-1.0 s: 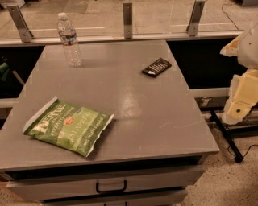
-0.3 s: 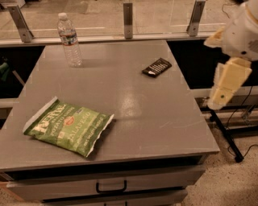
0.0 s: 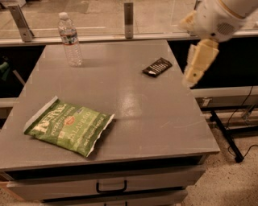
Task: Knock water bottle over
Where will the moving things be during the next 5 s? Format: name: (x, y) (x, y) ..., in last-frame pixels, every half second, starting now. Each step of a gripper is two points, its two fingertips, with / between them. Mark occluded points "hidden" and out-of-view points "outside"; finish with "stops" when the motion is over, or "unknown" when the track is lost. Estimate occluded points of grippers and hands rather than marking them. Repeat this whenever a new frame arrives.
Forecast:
clear plastic water bottle: (70, 41) (70, 41) (70, 41) (70, 41) (70, 41) (70, 41) (70, 41) (71, 40) (72, 39) (81, 35) (94, 37)
robot gripper with yellow fingers: (187, 84)/(179, 26) (160, 70)/(152, 11) (143, 67)/(141, 12) (117, 61)/(123, 12) (92, 54)/(104, 11) (76, 54)/(92, 19) (64, 51)/(81, 26) (60, 47)/(74, 30) (62, 41)/(70, 32) (72, 40)/(79, 29) (86, 45)/(91, 30)

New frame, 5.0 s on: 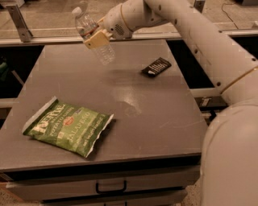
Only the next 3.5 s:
clear plastic water bottle: (94, 37) (99, 51) (103, 65) (106, 71) (108, 76) (110, 80) stops
robot gripper with yellow fingers: (86, 45)/(91, 30) (92, 60)/(95, 45) (99, 74)/(98, 59) (100, 80)/(97, 57) (102, 86)/(95, 55) (110, 86)/(104, 49) (131, 75)/(134, 34) (144, 67)/(153, 25)

